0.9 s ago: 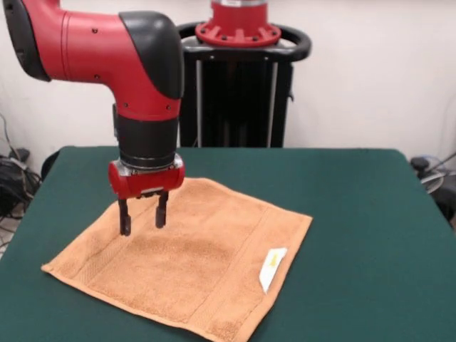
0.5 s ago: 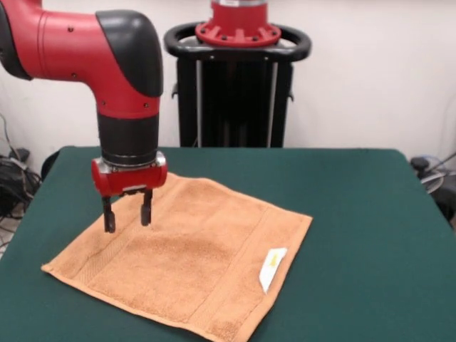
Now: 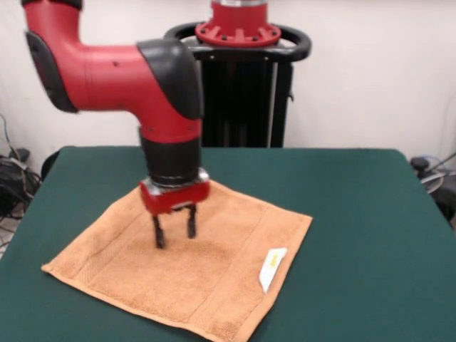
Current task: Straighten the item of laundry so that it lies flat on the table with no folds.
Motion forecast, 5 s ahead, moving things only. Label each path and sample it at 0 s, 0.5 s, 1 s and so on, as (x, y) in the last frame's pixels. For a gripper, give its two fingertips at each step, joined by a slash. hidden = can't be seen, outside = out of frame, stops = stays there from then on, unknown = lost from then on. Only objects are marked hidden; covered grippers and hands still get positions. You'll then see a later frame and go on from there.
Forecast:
orange towel: (190, 251) (196, 252) (196, 252) (196, 252) (196, 252) (197, 252) (210, 252) (274, 248) (287, 247) stops
gripper: (188, 235)/(167, 242) (214, 243)/(195, 251) (214, 244)/(195, 250) (214, 244)/(194, 249) (214, 244)/(193, 248) (215, 244)/(193, 248) (224, 246)/(201, 248) (292, 243)/(270, 244) (301, 241)/(279, 242) (301, 237)/(280, 238) (294, 198)/(272, 200)

